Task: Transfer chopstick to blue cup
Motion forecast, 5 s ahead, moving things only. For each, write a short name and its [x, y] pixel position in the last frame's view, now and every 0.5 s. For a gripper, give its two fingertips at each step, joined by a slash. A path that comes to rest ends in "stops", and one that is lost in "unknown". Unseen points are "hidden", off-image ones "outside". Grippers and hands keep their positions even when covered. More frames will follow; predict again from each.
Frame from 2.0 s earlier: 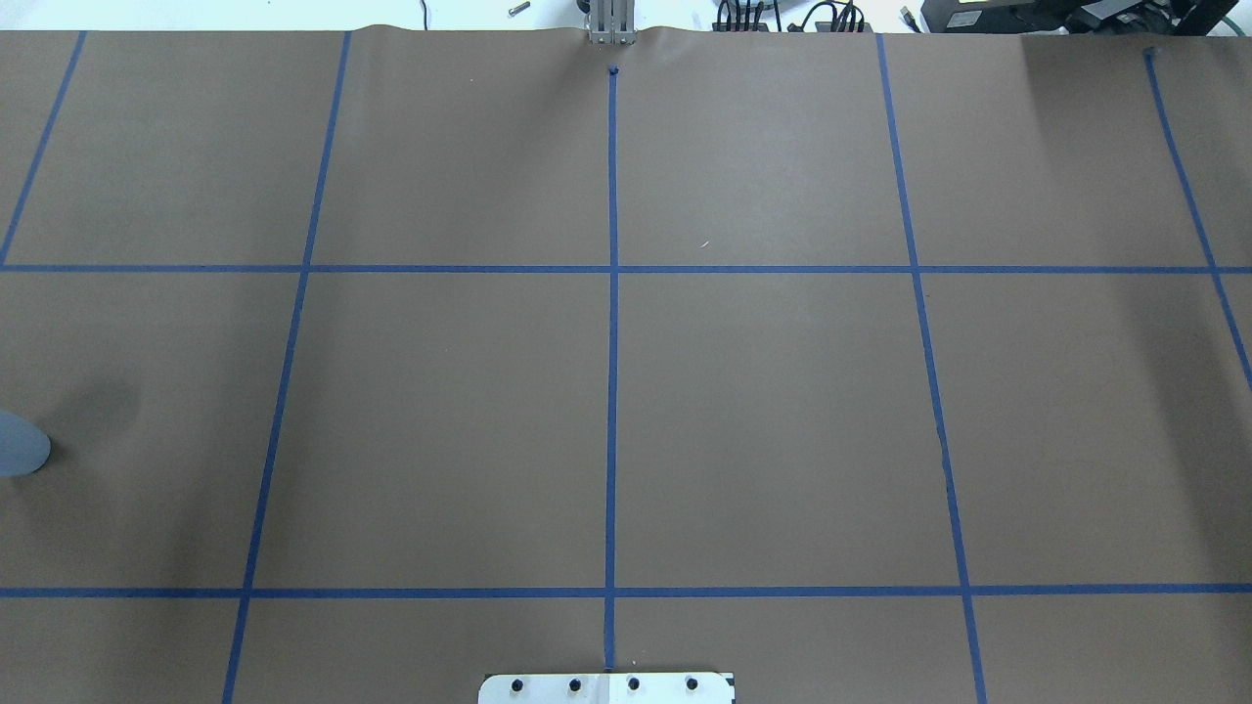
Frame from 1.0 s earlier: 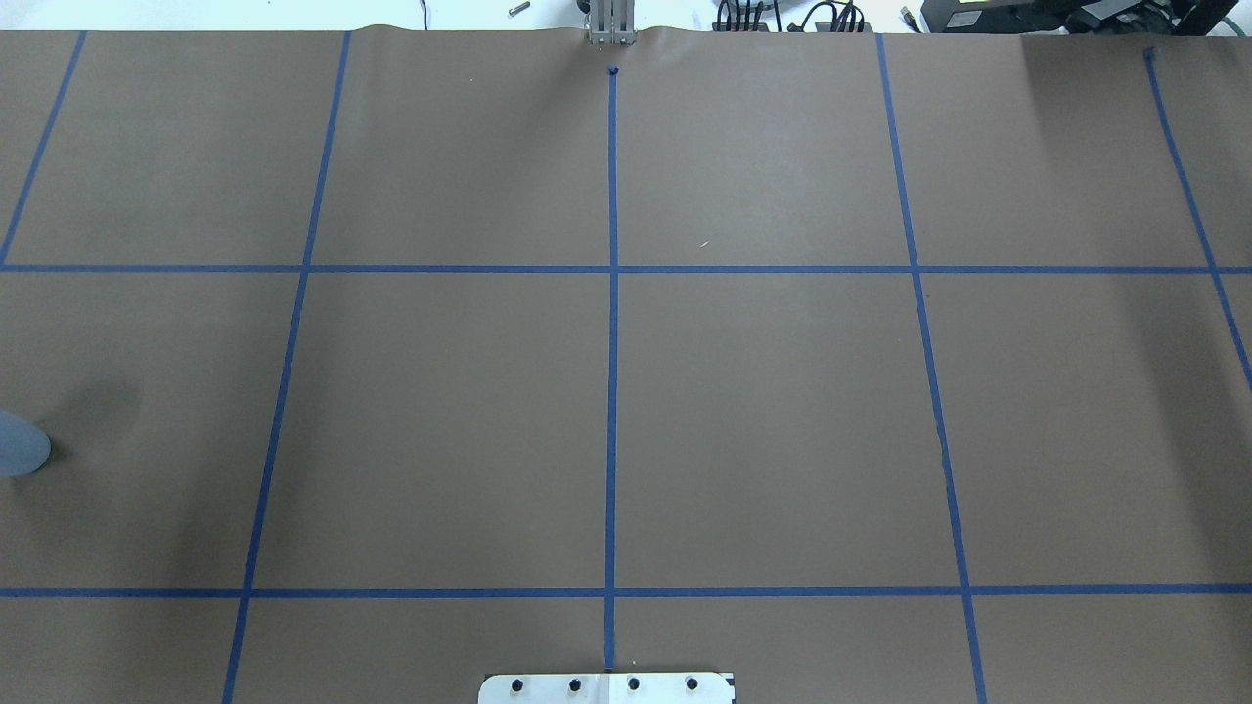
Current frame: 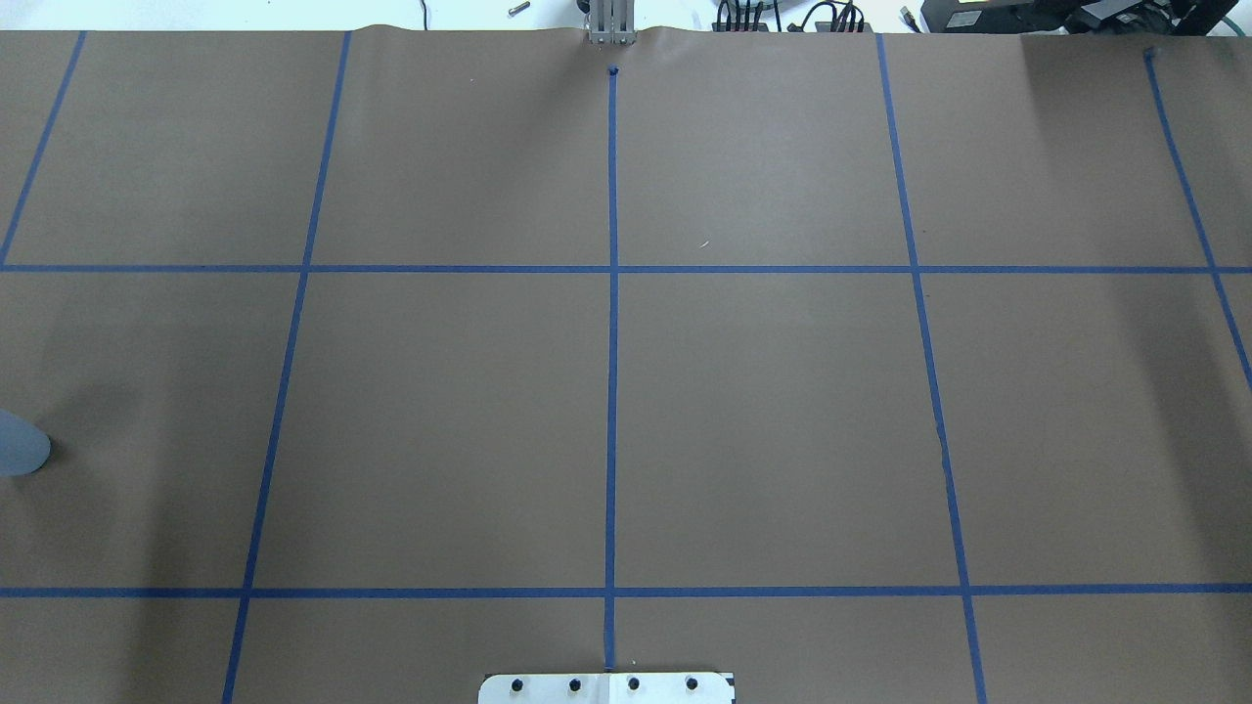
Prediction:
blue cup: [6, 442] [6, 442] [6, 442] [6, 442] [33, 421] [98, 348] [339, 216] [465, 227] [574, 271] [612, 293] [610, 298]
robot's left gripper: outside outside outside outside outside [112, 313]/[115, 311] [353, 226]/[357, 225] [531, 242]/[534, 241] [576, 282]/[579, 281] [581, 301]/[585, 300] [577, 302]/[583, 300]

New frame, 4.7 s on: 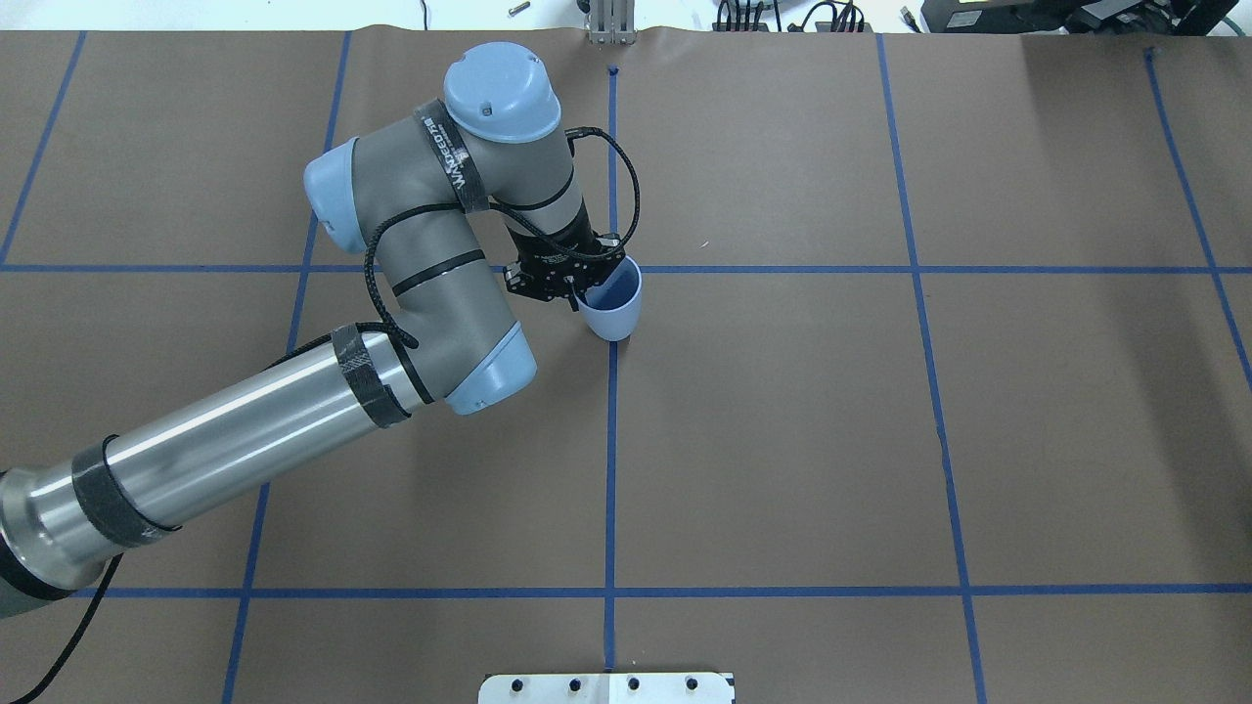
robot's left gripper: [578, 304]/[581, 303] [571, 293]/[596, 285] [458, 235]/[533, 208] [411, 213]/[489, 187] [384, 197]/[462, 171] [365, 200]/[443, 174] stops

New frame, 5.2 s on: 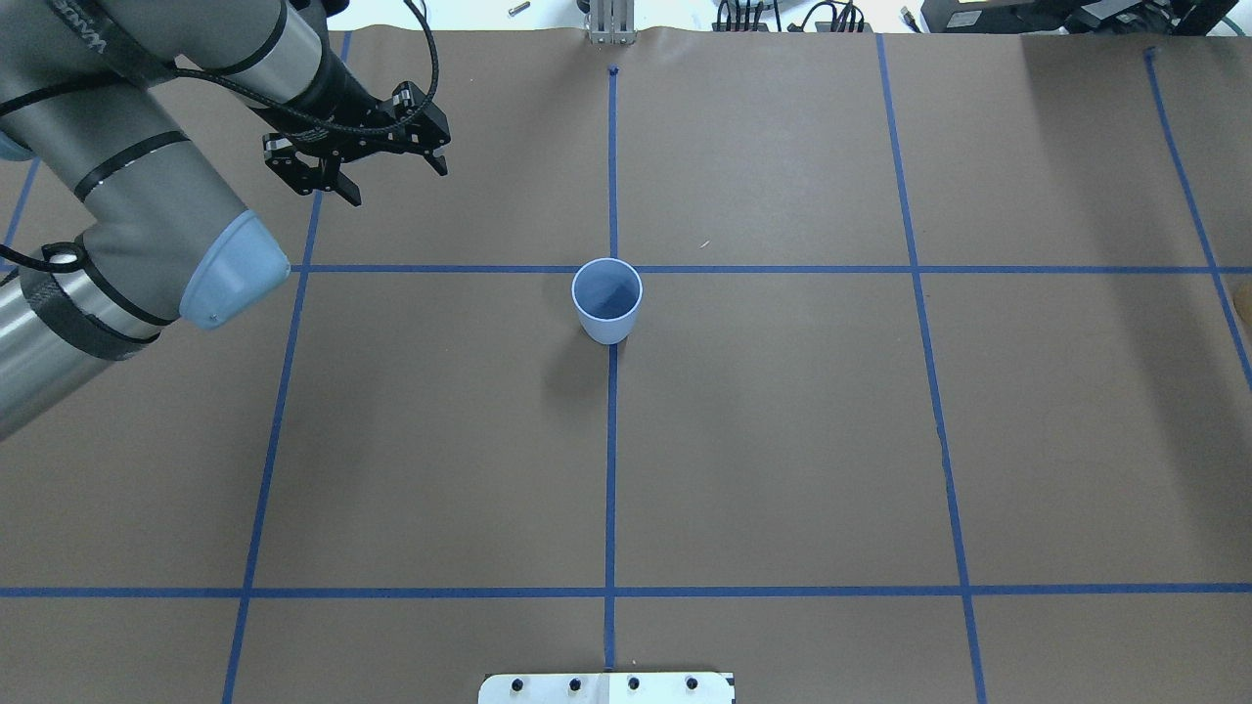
pink chopstick: hidden hidden [1190, 67] [940, 128] [690, 188] [618, 286] [613, 328] [603, 323] stops
robot's left gripper: [362, 197]/[440, 170] [339, 200]/[418, 174] [190, 149]/[272, 133] [19, 117]/[105, 113] outside/[58, 115] outside/[52, 124] outside/[50, 127] outside/[48, 129] outside/[43, 131] outside/[12, 122] outside
robot's right gripper: outside outside outside [895, 55]/[904, 58] [666, 179]/[676, 183] [597, 300]/[607, 303] [609, 332]/[618, 335] [604, 338]/[623, 342] [586, 249]/[670, 269] [838, 118]/[913, 143] [1186, 174]/outside

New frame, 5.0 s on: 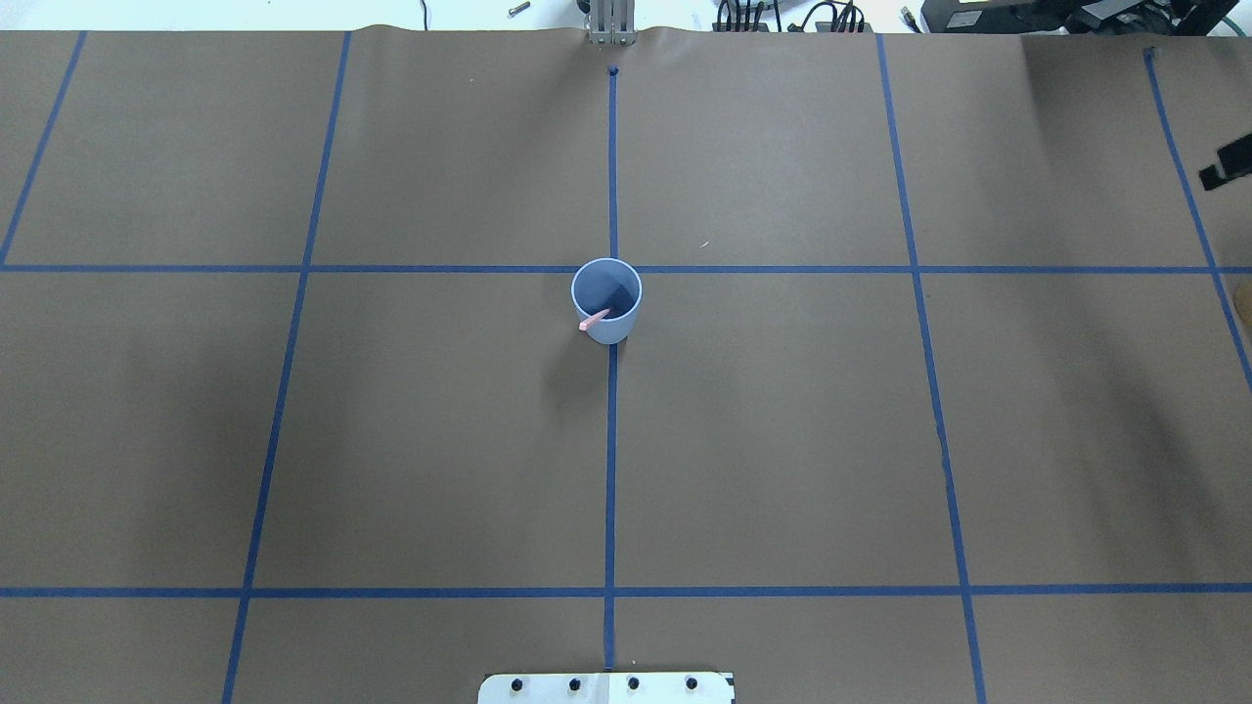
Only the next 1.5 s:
robot's right gripper: [1198, 179]/outside outside outside outside

